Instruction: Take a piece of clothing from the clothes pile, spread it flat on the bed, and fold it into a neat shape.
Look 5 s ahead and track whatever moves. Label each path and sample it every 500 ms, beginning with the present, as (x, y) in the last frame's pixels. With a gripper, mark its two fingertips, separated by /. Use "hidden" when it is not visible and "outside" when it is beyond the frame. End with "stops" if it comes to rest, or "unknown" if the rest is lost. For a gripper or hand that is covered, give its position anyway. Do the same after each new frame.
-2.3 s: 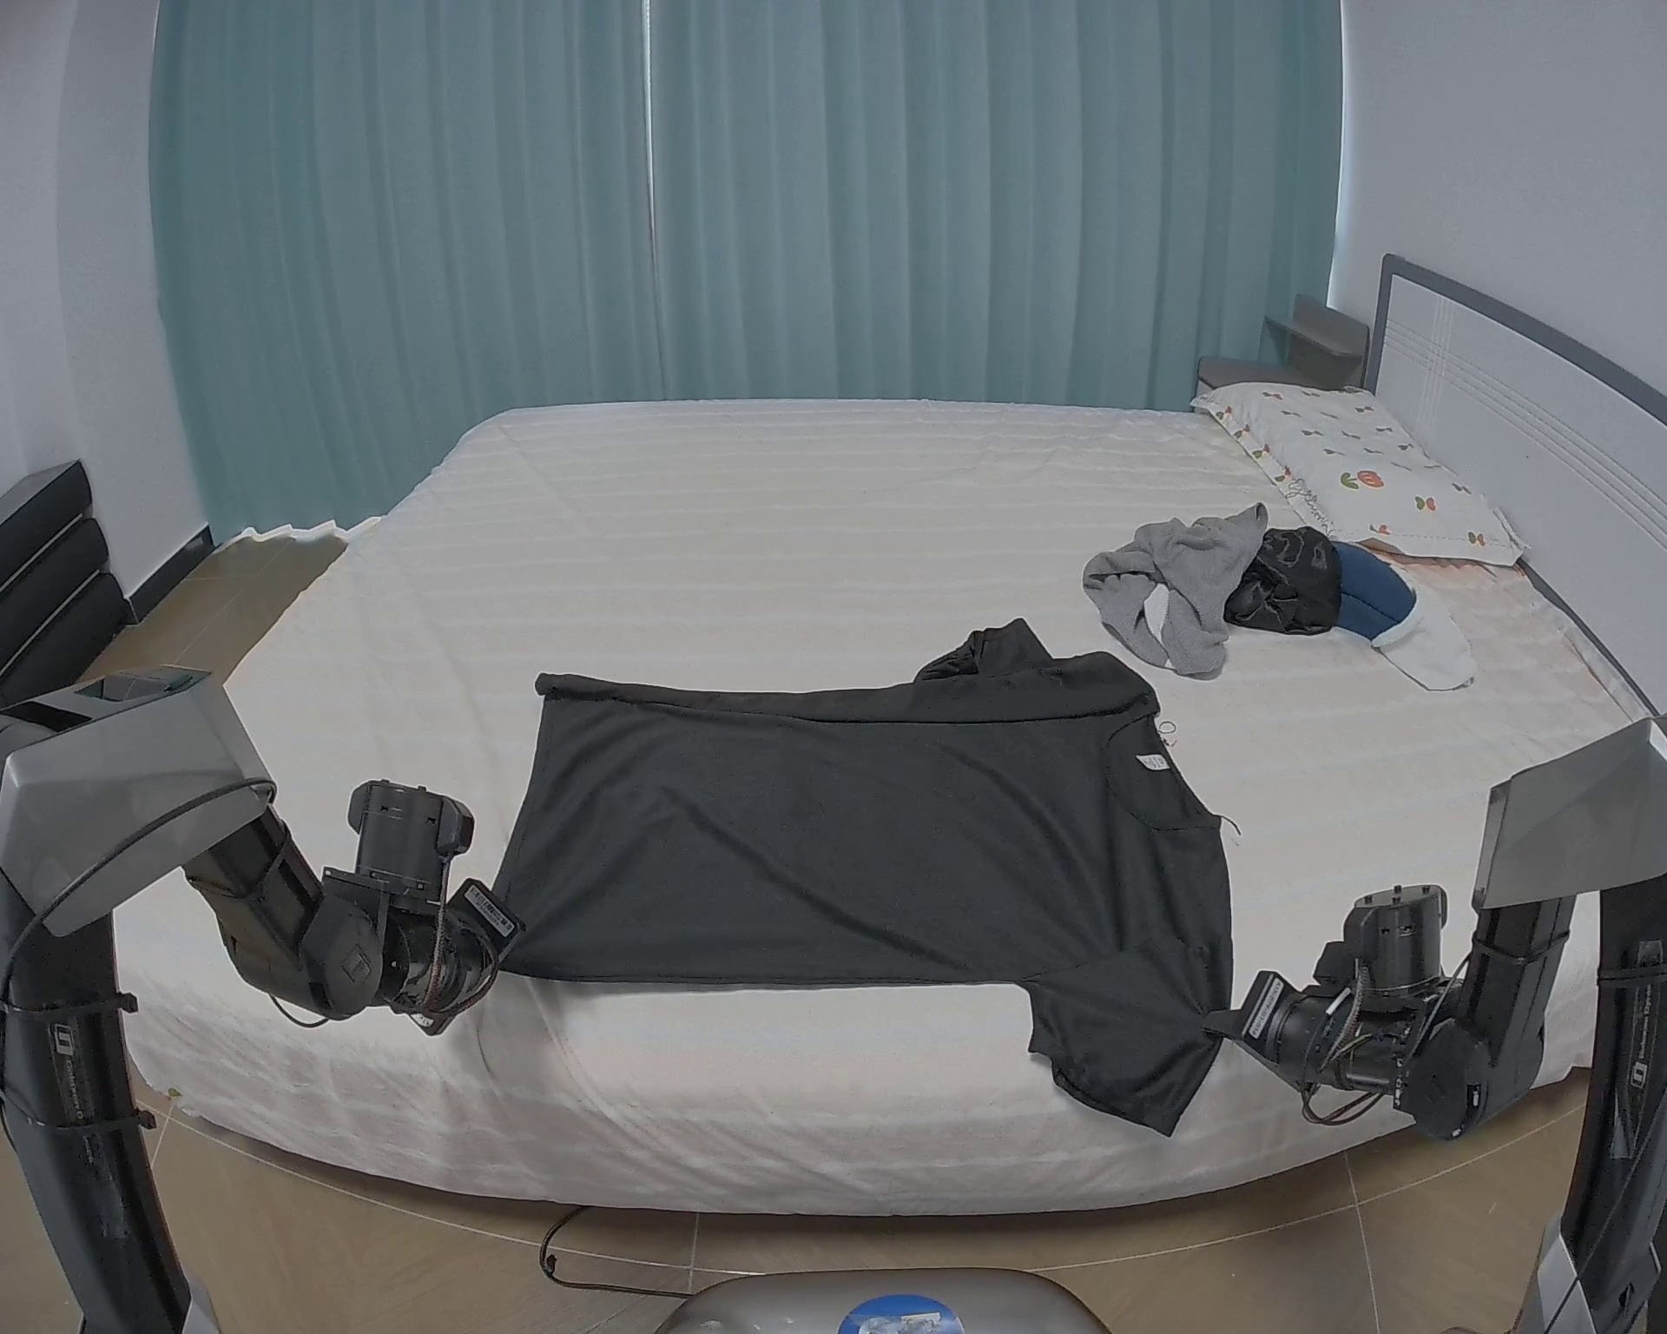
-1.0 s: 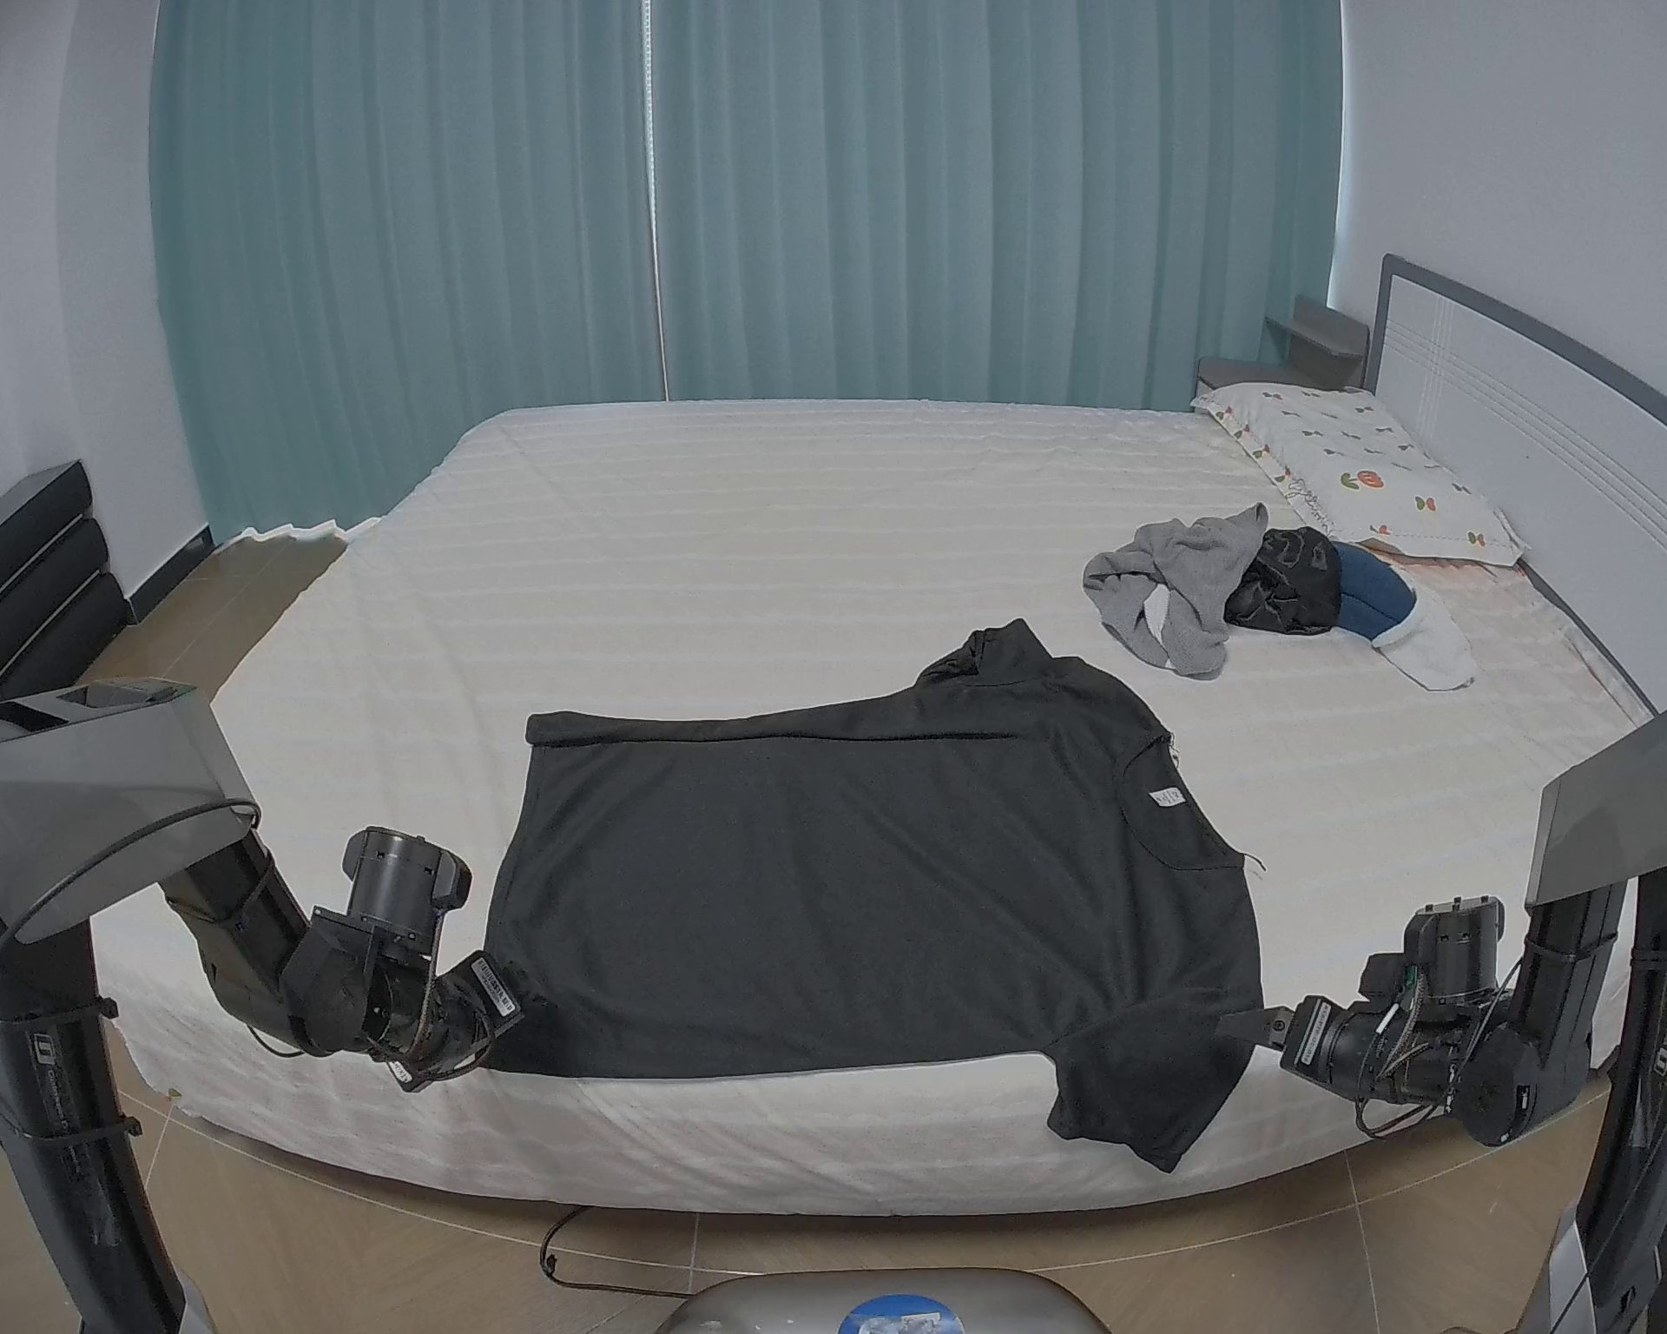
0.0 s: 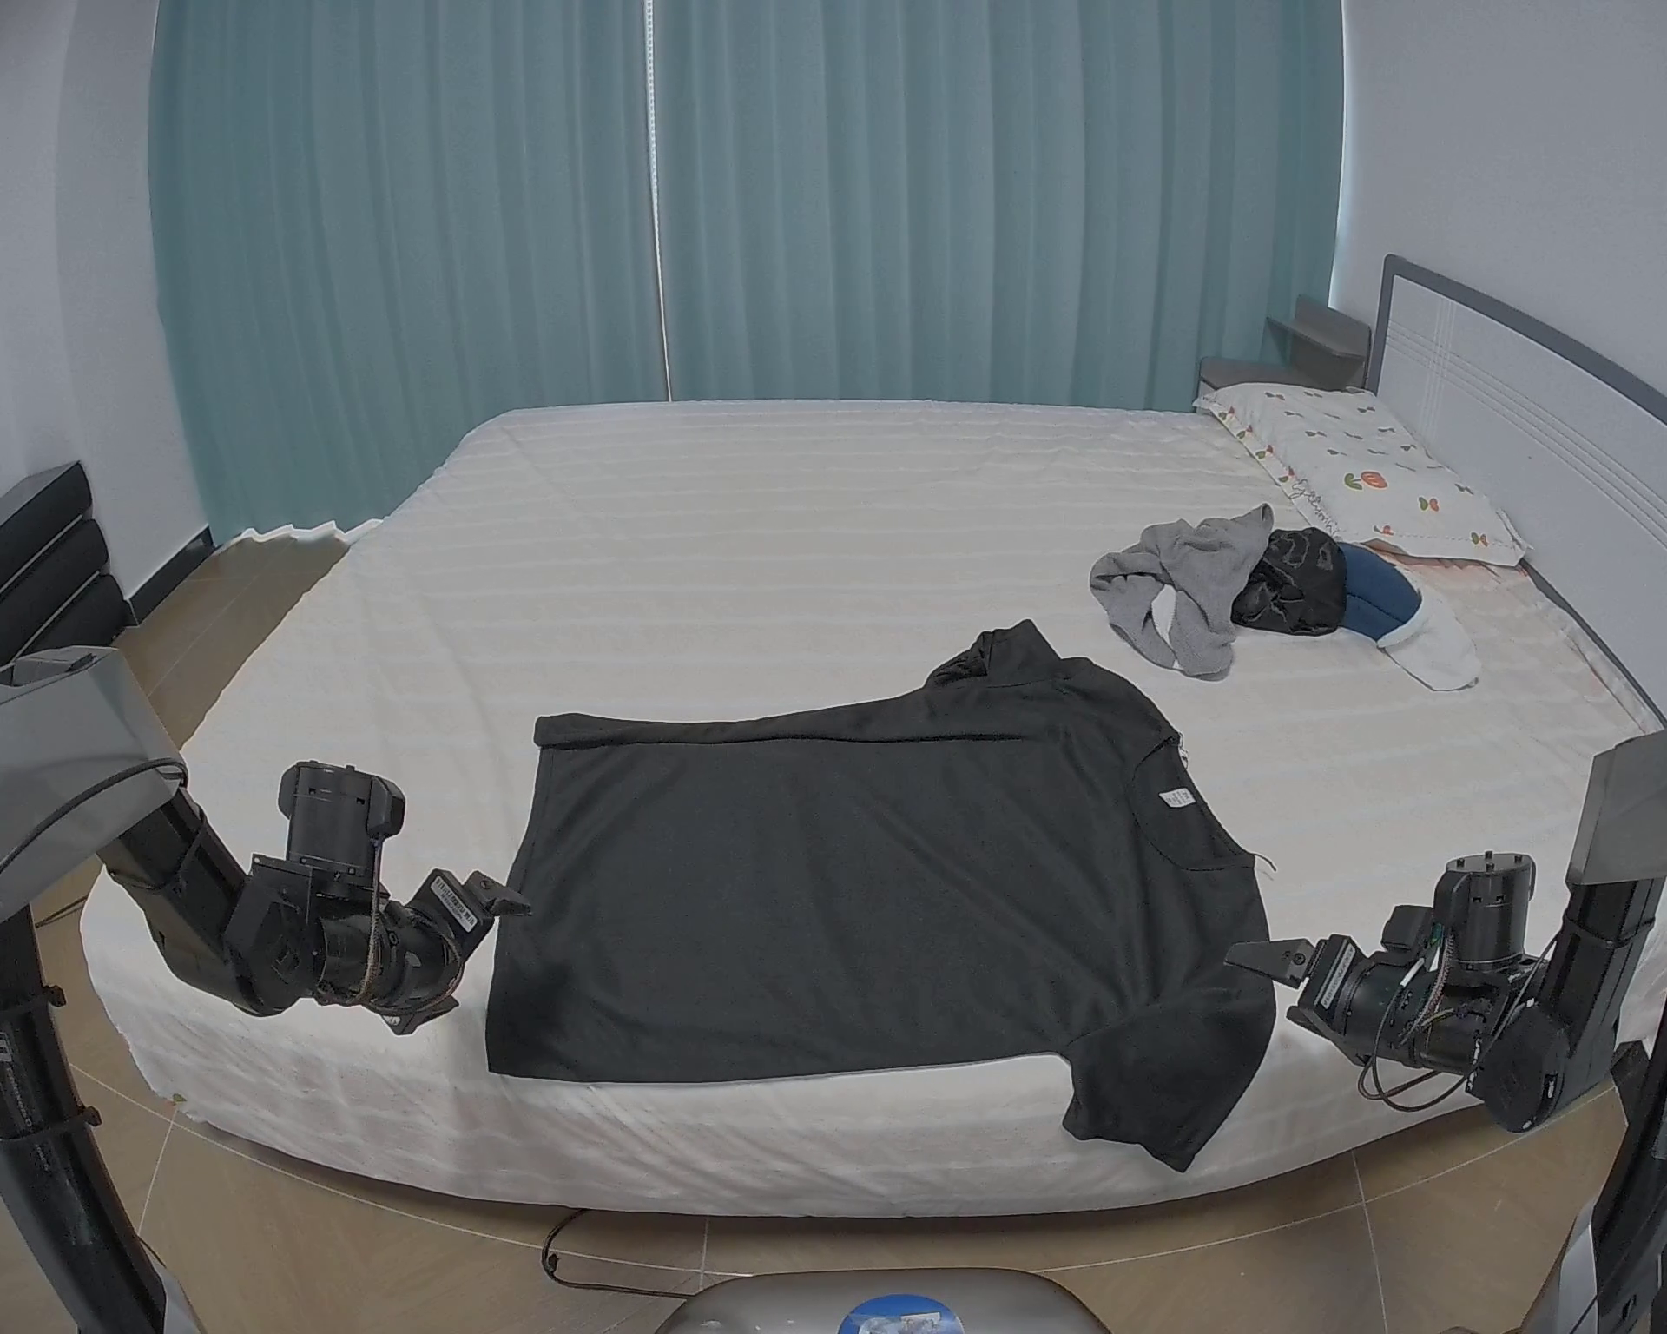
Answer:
black t-shirt: (906, 899) (925, 920) (927, 993) (930, 1032) stops
robot's left gripper: (453, 998)/(523, 910) (457, 994)/(527, 904) (463, 977)/(525, 880) (462, 969)/(524, 871) (482, 884)/(542, 787) (499, 853)/(563, 772) (534, 822)/(541, 813) (519, 791)/(522, 787) (517, 785)/(521, 780) (520, 796)/(523, 791) (520, 803)/(523, 798)
robot's right gripper: (1236, 942)/(1294, 999) (1232, 936)/(1290, 993) (1232, 935)/(1290, 992) (1234, 932)/(1292, 988) (1234, 933)/(1291, 990) (1230, 940)/(1289, 996) (1227, 923)/(1284, 981) (1202, 831)/(1258, 892) (1160, 741)/(1218, 804) (1152, 720)/(1212, 774) (1163, 758)/(1182, 773)

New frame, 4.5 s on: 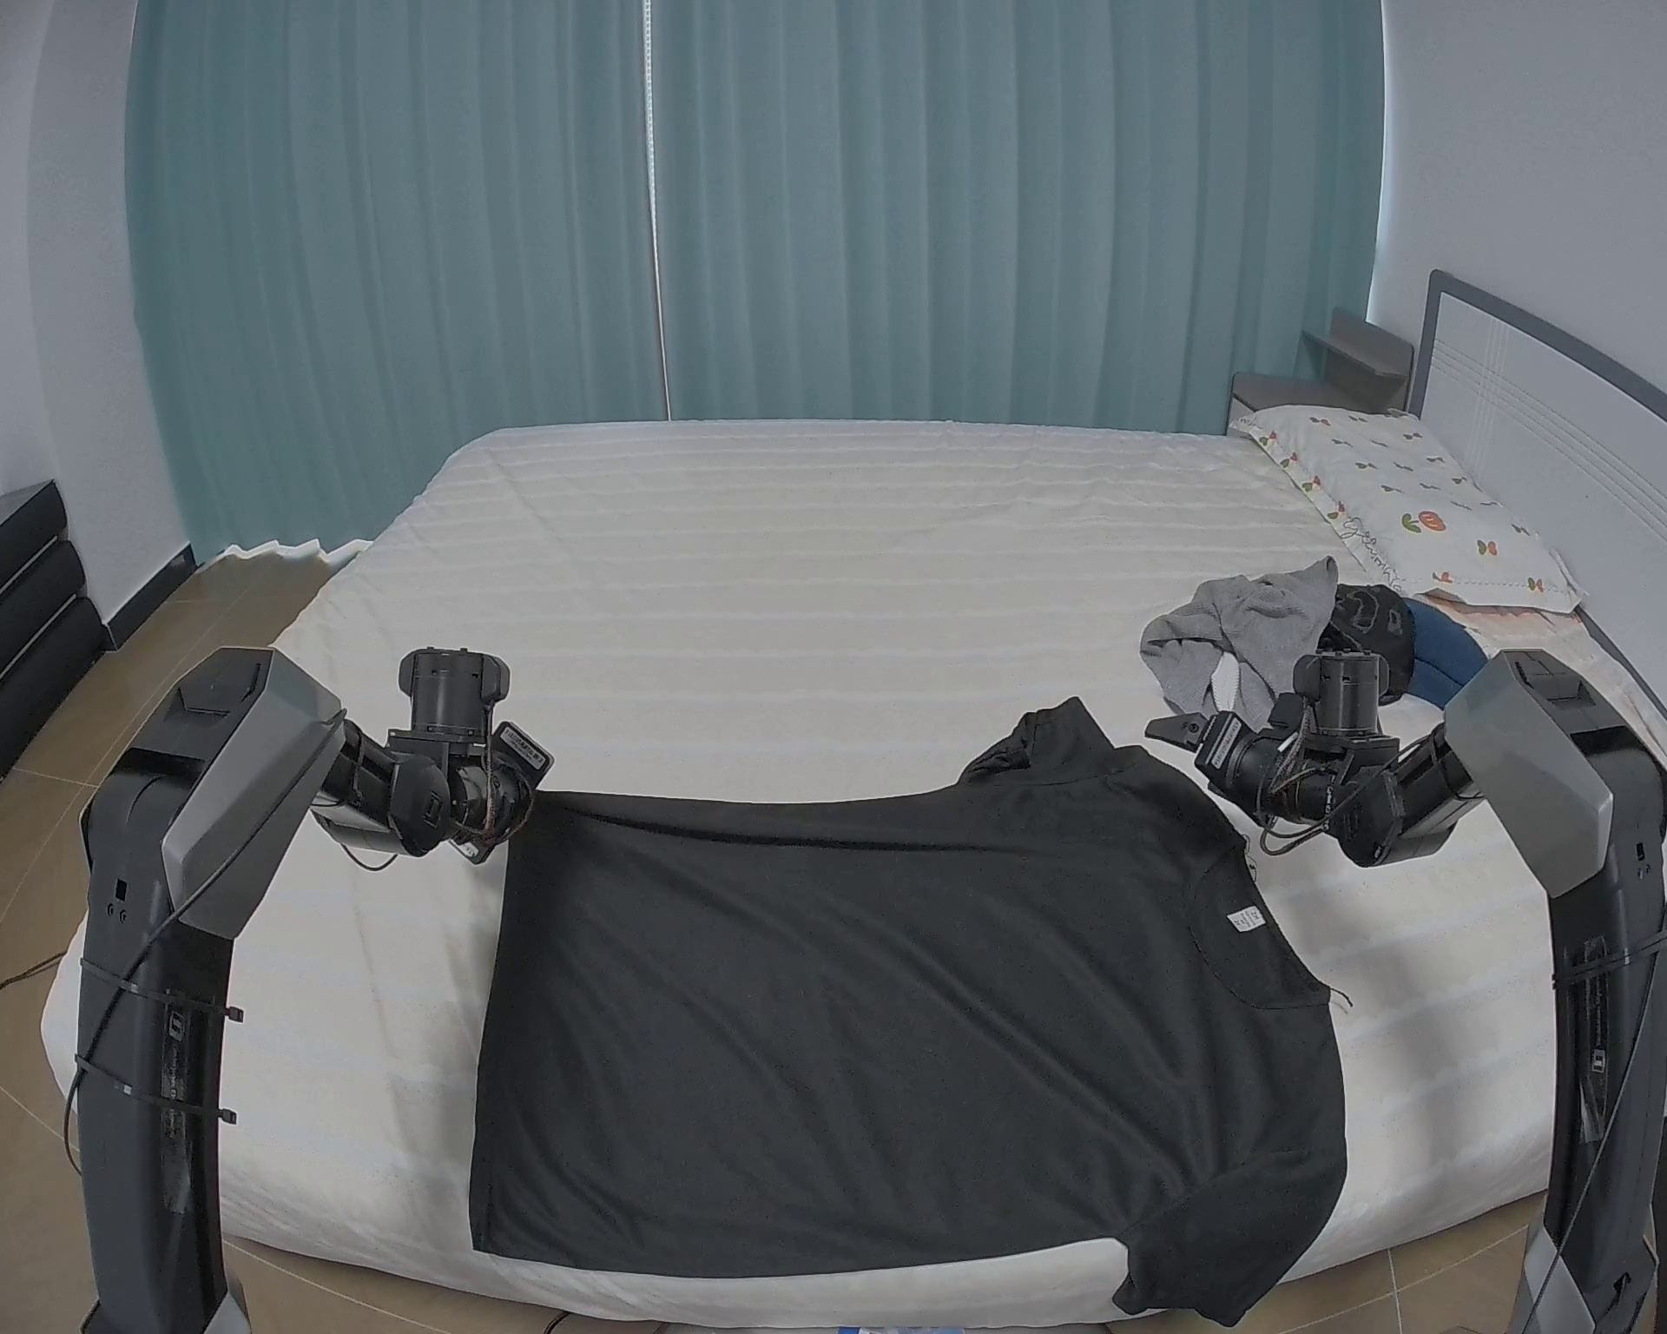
black t-shirt: (922, 1027) (922, 1029) (923, 1017) (924, 1005) (925, 1000) (925, 1006) (925, 1006) (925, 1006) (922, 943) (909, 919) (872, 906)
robot's left gripper: (520, 796)/(523, 791) (520, 803)/(523, 798) (519, 760)/(522, 755) (529, 758)/(532, 753) (531, 790)/(549, 764) (498, 822)/(553, 740) (467, 906)/(527, 817) (460, 995)/(522, 901) (466, 1034)/(533, 941) stops
robot's right gripper: (1152, 720)/(1212, 774) (1163, 758)/(1182, 773) (1210, 726)/(1213, 729) (1220, 708)/(1224, 711) (1190, 730)/(1209, 746) (1204, 708)/(1256, 770) (1242, 764)/(1291, 841) (1263, 871)/(1310, 955) (1261, 910)/(1308, 993) (1255, 916)/(1302, 997) (1250, 923)/(1299, 1004)

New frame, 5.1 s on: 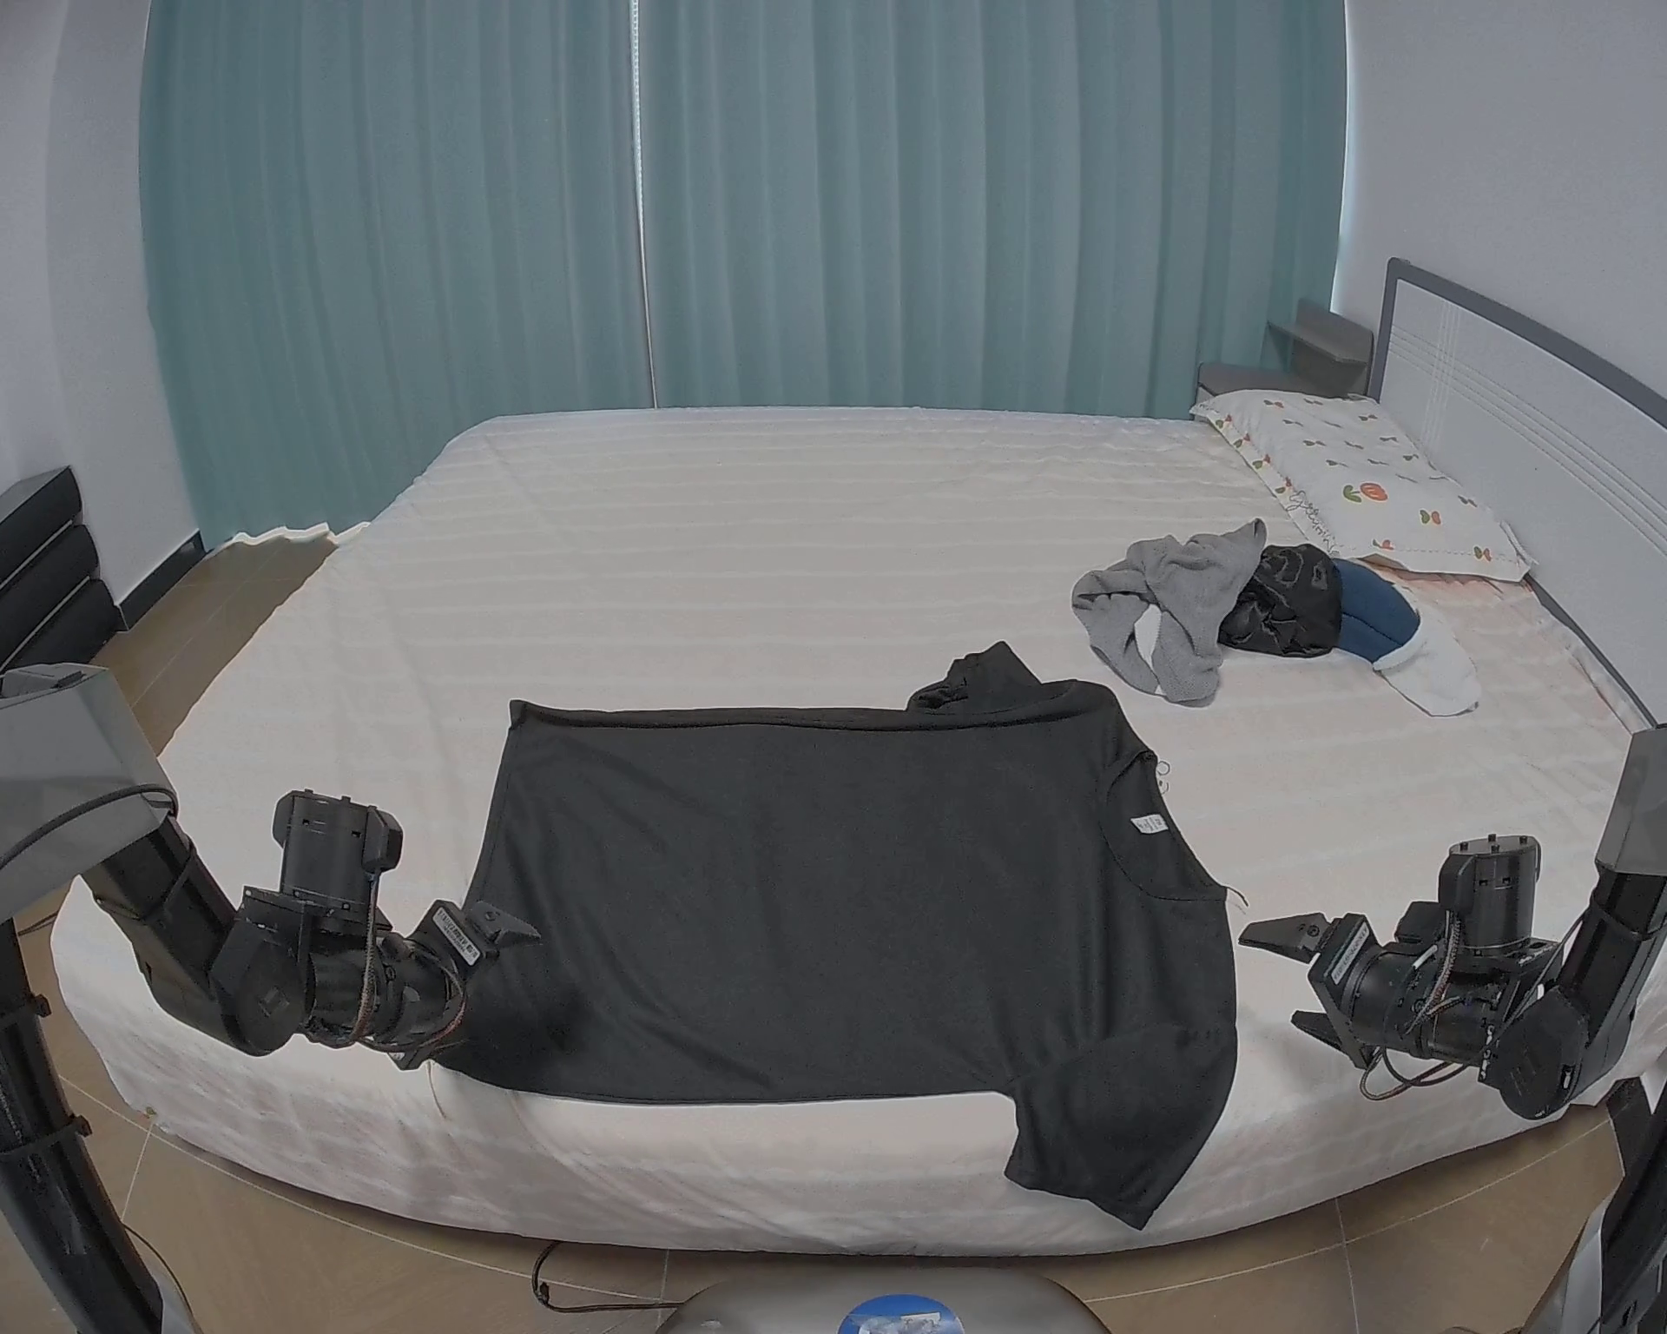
robot's left gripper: (464, 1034)/(534, 944) (420, 1056)/(496, 989) (417, 1073)/(496, 1014) (429, 1072)/(510, 1016) (458, 1058)/(468, 1052) (454, 1060)/(459, 1056) stops
robot's right gripper: (1249, 925)/(1298, 1005) (1242, 936)/(1293, 1015) (1238, 942)/(1289, 1021) (1235, 942)/(1286, 1021) (1235, 953)/(1288, 1028) (1221, 986)/(1284, 1046) (1210, 974)/(1248, 1012) (1231, 950)/(1234, 953) (1205, 890)/(1249, 938) (1196, 967)/(1252, 1015) (1170, 1042)/(1231, 1079)

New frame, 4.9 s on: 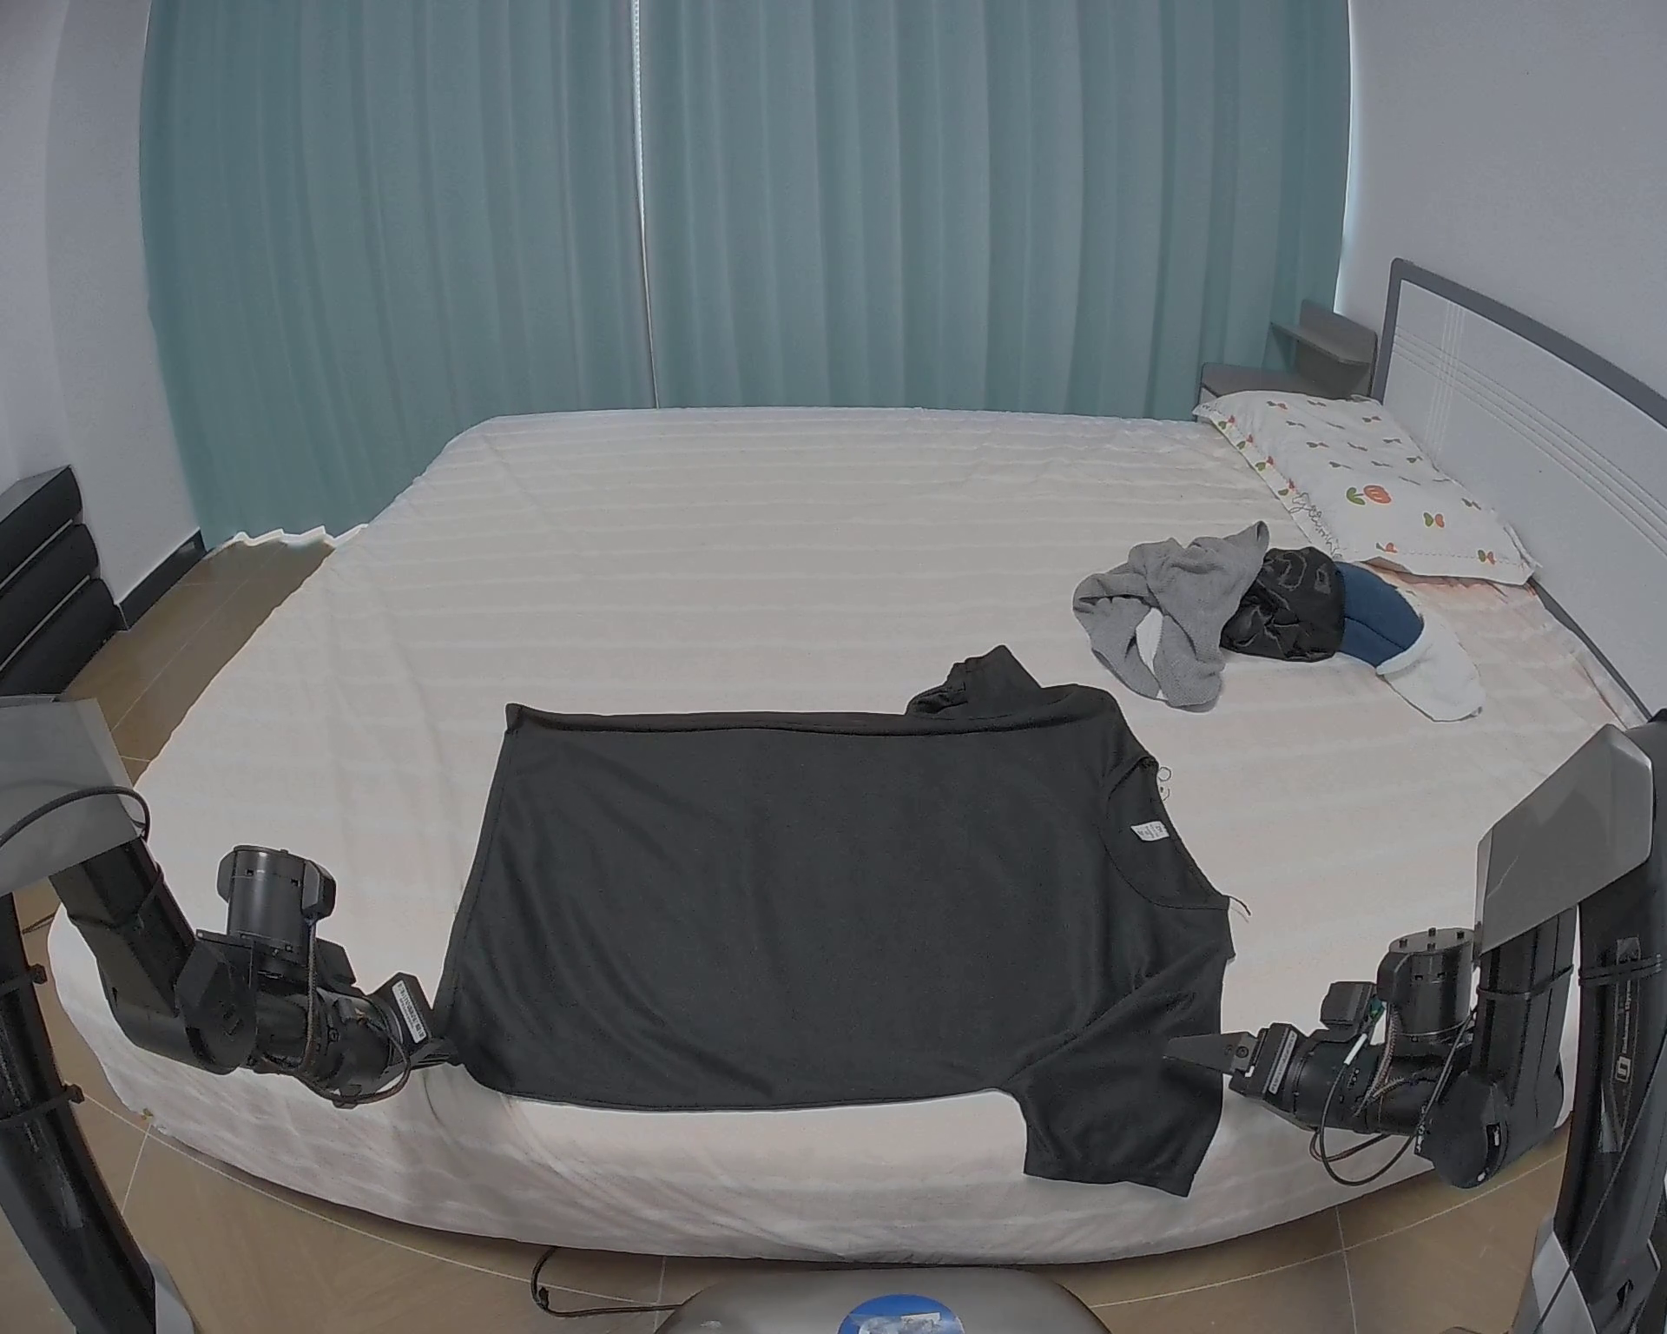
black t-shirt: (857, 909) (858, 909) (859, 909) (863, 913) (873, 923) (873, 948) (873, 974) (873, 992) (868, 956) (863, 938) (859, 932)
robot's left gripper: (448, 1055)/(453, 1052) (448, 1056)/(453, 1052) (445, 1054)/(450, 1051) (437, 1053)/(442, 1050) (421, 1077)/(426, 1074) (390, 1130)/(396, 1129) (379, 1164)/(386, 1164) (367, 1200)/(373, 1201) (368, 1095)/(375, 1093) (368, 1003)/(374, 1001) (366, 992)/(372, 989)
robot's right gripper: (1172, 1042)/(1232, 1079) (1155, 1019)/(1213, 1059) (1200, 1050)/(1204, 1053) (1249, 1065)/(1252, 1068) (1270, 1099)/(1273, 1101) (1275, 1125)/(1278, 1126) (1287, 1162)/(1290, 1163) (1300, 1166)/(1304, 1166) (1310, 1062)/(1314, 1063) (1296, 1001)/(1299, 1002) (1293, 973)/(1297, 974)

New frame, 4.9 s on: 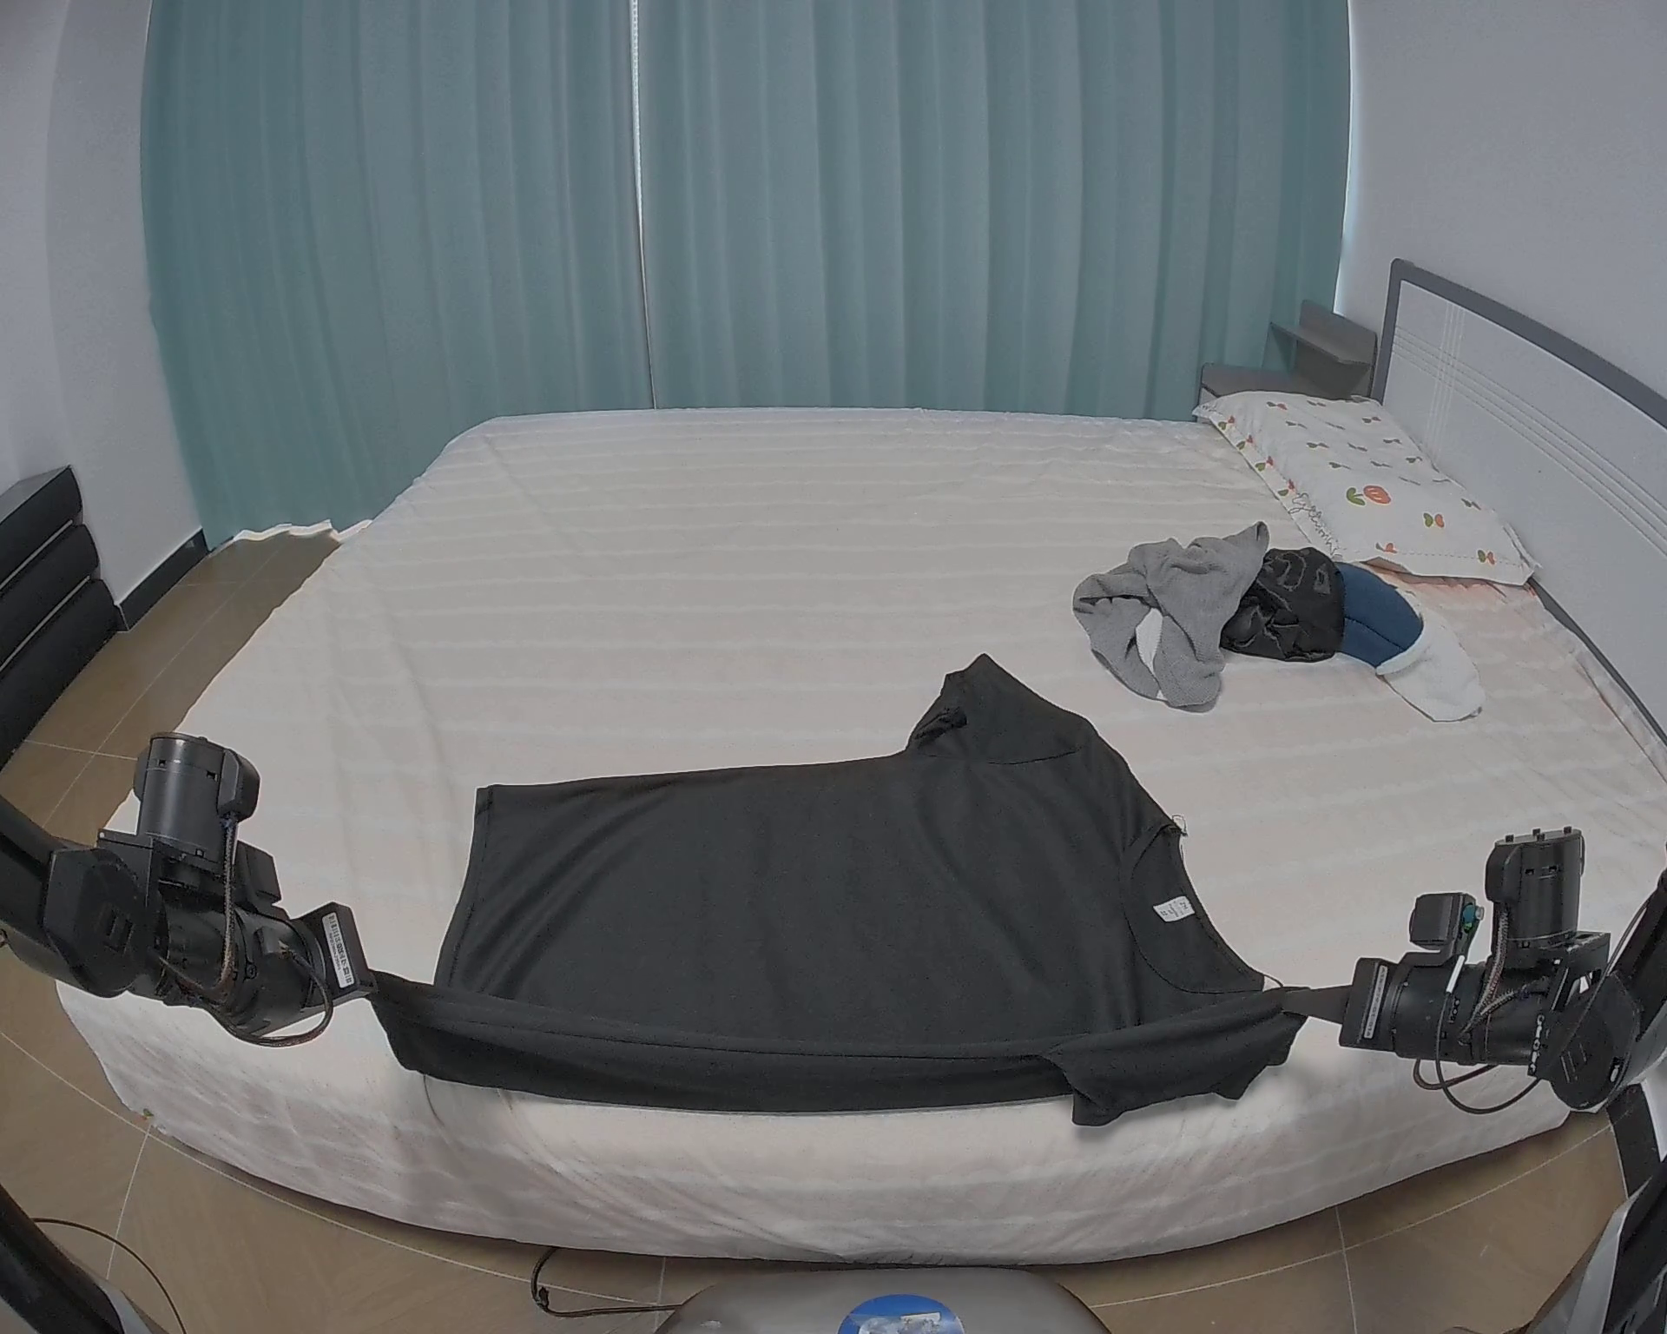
robot's left gripper: (364, 990)/(370, 988) (379, 989)/(385, 987) (393, 978)/(398, 975) (381, 975)/(387, 972) (368, 983)/(374, 980) (395, 963)/(400, 960) (431, 953)/(436, 950) (427, 980)/(487, 939) (410, 979)/(492, 907) (405, 953)/(474, 863) (403, 948)/(468, 853)
robot's right gripper: (1294, 983)/(1297, 984) (1292, 961)/(1295, 962) (1276, 931)/(1280, 932) (1277, 919)/(1281, 920) (1294, 932)/(1298, 933) (1258, 911)/(1262, 912) (1225, 899)/(1229, 900) (1183, 895)/(1232, 916) (1187, 862)/(1249, 923) (1193, 894)/(1250, 969) (1185, 915)/(1244, 988)

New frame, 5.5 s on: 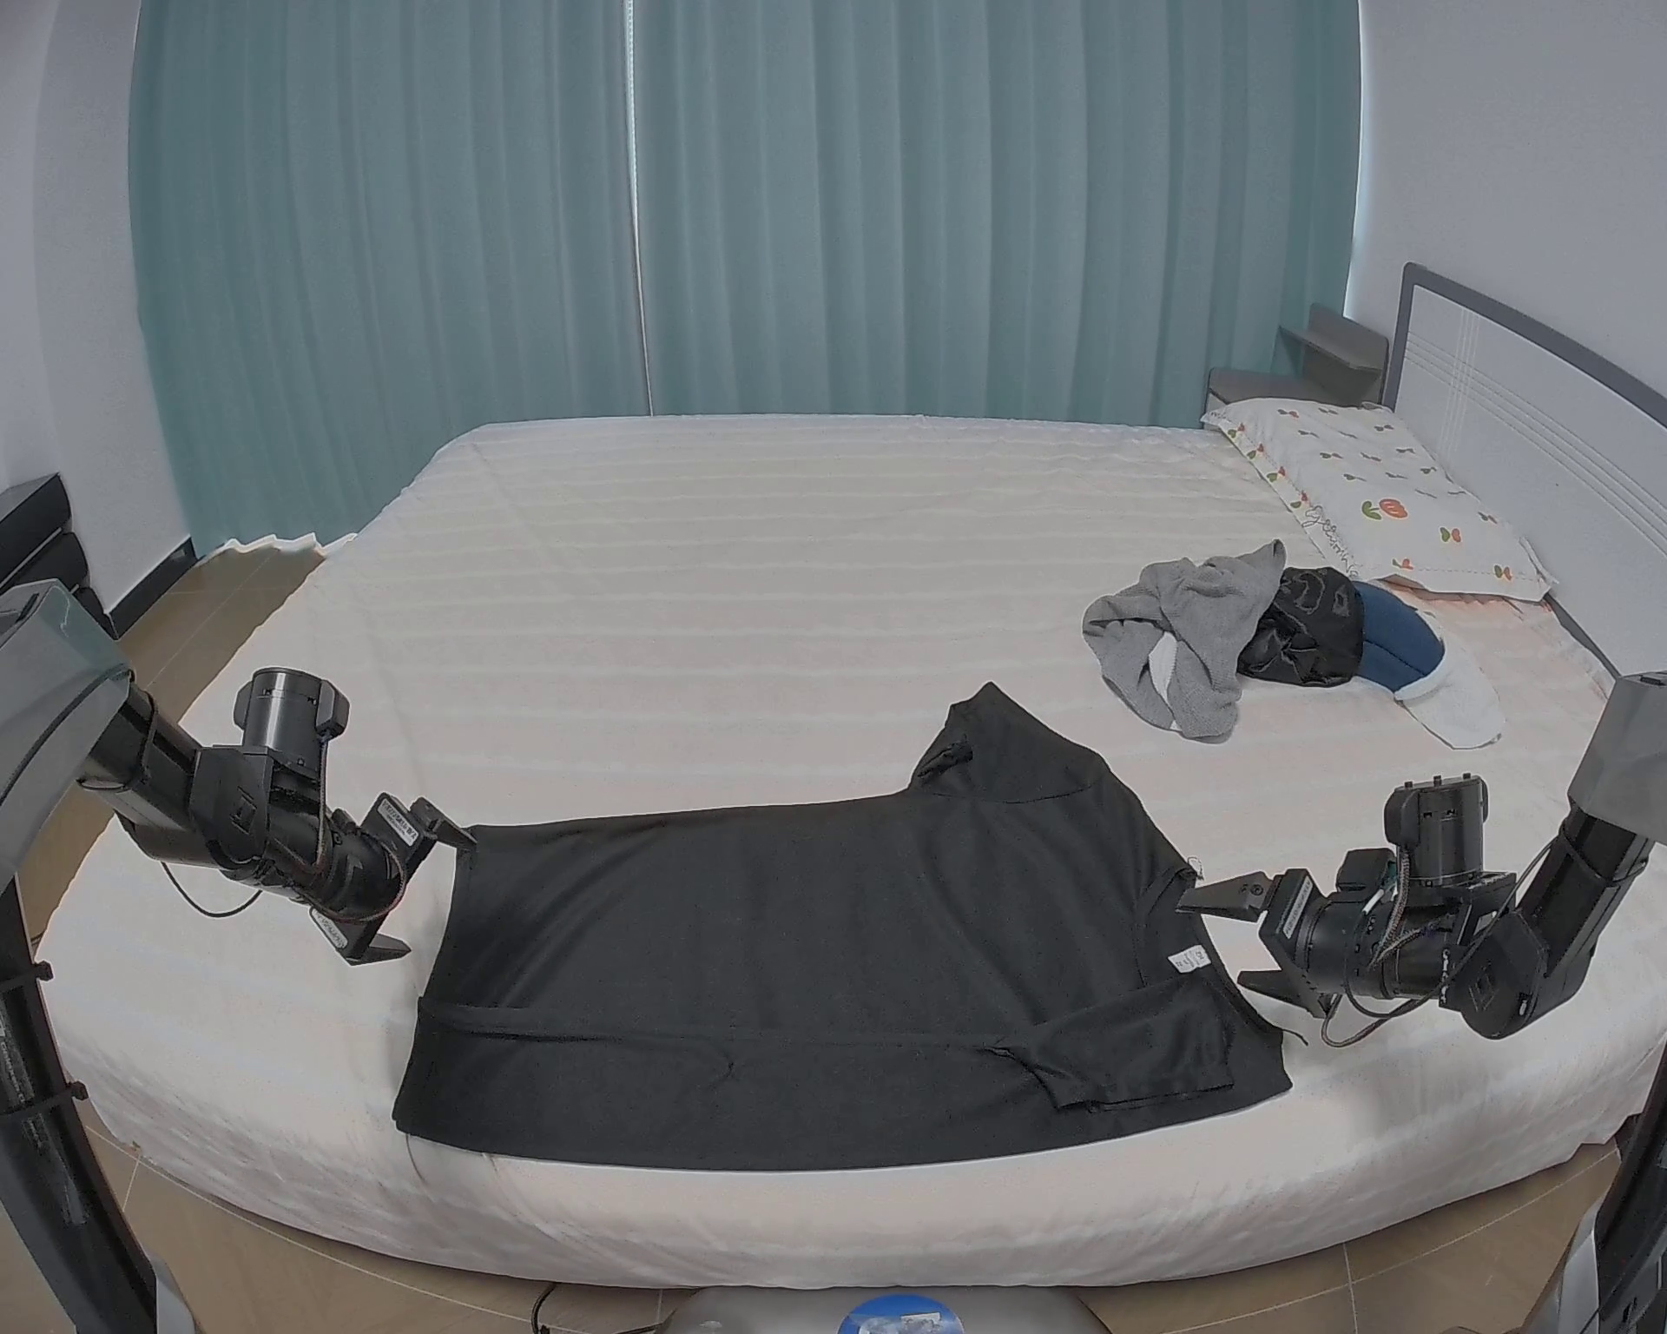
black t-shirt: (852, 972) (854, 1000) stops
robot's left gripper: (408, 946)/(471, 850) (412, 947)/(476, 850) (412, 951)/(475, 855) (416, 1028)/(499, 940) (461, 1089)/(556, 1014) (437, 1039)/(518, 954) (403, 1012)/(473, 921) (399, 1028)/(473, 942) stops
robot's right gripper: (1188, 890)/(1244, 964) (1187, 899)/(1244, 972) (1188, 913)/(1245, 984) (1181, 928)/(1241, 997) (1178, 929)/(1238, 999) (1177, 928)/(1237, 998) (1179, 926)/(1238, 996) (1176, 925)/(1239, 987) (1159, 951)/(1220, 991) (1155, 971)/(1217, 998) (1200, 995)/(1203, 996)

